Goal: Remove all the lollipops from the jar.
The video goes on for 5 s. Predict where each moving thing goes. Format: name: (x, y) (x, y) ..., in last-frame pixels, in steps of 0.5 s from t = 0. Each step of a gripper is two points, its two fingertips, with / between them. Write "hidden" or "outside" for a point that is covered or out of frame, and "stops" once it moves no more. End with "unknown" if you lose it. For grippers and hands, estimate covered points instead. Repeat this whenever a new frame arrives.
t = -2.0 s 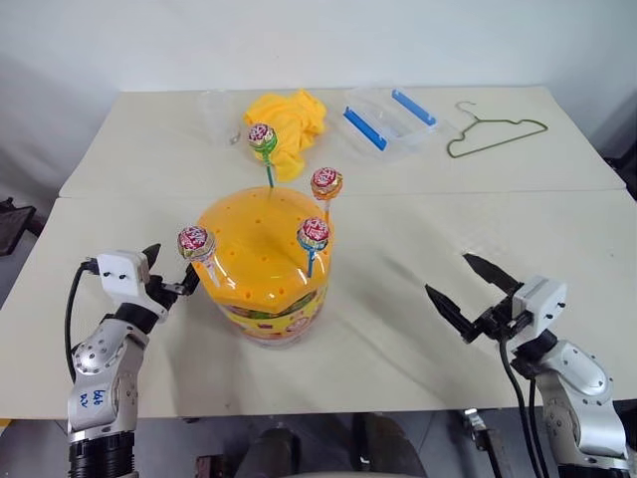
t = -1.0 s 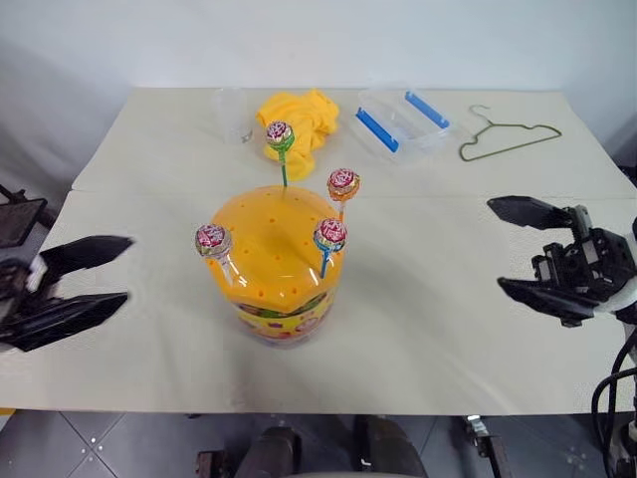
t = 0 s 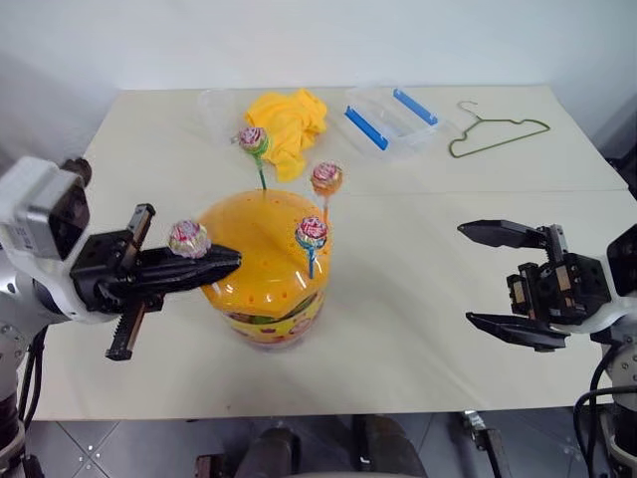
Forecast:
pink lollipop with white stick: (194, 251) (39, 223) (97, 332) (114, 324) (132, 317) (146, 311) (139, 316) (142, 314) (143, 313) (142, 314) (135, 320)
green lollipop: (255, 150) (239, 151) (262, 147) (260, 148) (258, 149) (256, 149) (123, 220) (41, 300) (68, 336) (85, 343) (80, 352)
orange lollipop: (326, 188) (306, 191) (327, 191) (325, 190) (322, 190) (320, 189) (312, 191) (318, 191) (320, 191) (316, 191) (301, 192)
blue lollipop: (312, 242) (298, 247) (318, 243) (316, 243) (314, 242) (313, 242) (305, 245) (311, 246) (313, 245) (309, 245) (294, 246)
left gripper: (241, 255)/(240, 263) (79, 220)/(77, 225) (108, 331)/(108, 334) (168, 264)/(169, 275) (228, 198)/(230, 217) (276, 151)/(278, 168) (143, 223)/(143, 231) (60, 303)/(60, 306) (75, 336)/(82, 340) (68, 324)/(94, 339) (136, 249)/(146, 301)
right gripper: (457, 228)/(466, 315) (451, 202)/(462, 298) (430, 233)/(442, 315) (461, 208)/(460, 284) (492, 183)/(478, 254) (515, 162)/(491, 231) (479, 168)/(465, 241) (445, 183)/(442, 257) (424, 210)/(426, 282) (425, 208)/(427, 275) (423, 185)/(426, 253)

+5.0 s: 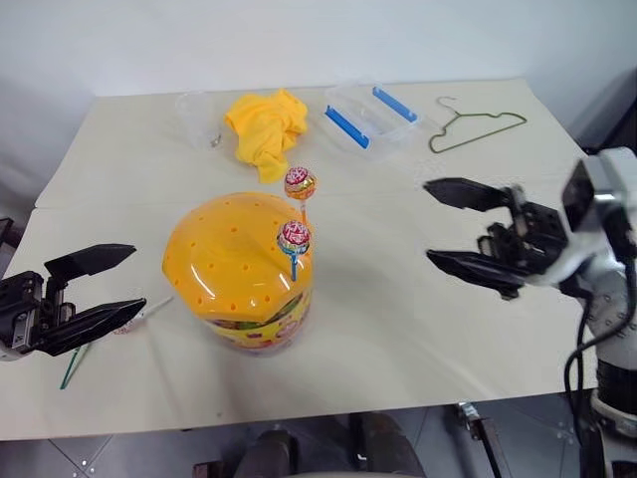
orange lollipop: (301, 192) (306, 192) (308, 192) (473, 140) (518, 279) (514, 277) hidden hidden hidden (516, 279) (518, 279)
blue lollipop: (294, 246) (297, 251) (296, 255) (305, 251) (302, 247) (299, 247) (306, 250) (364, 235) (434, 218) (483, 257) (476, 278)
left gripper: (136, 249)/(146, 301) (140, 242)/(151, 299) (142, 239)/(154, 300) (169, 266)/(177, 344) (176, 299)/(175, 377) (145, 279)/(153, 344) (142, 274)/(149, 335) (158, 275)/(164, 343) (176, 278)/(179, 354) (184, 288)/(187, 368) (149, 281)/(164, 338)
right gripper: (423, 185)/(426, 253) (353, 192)/(354, 230) (303, 204)/(301, 211) (466, 153)/(464, 159) (521, 282)/(518, 286) (470, 222)/(459, 269) (309, 215)/(329, 298) (357, 219)/(372, 276) (429, 218)/(434, 242) (486, 260)/(484, 268) (497, 260)/(488, 288)

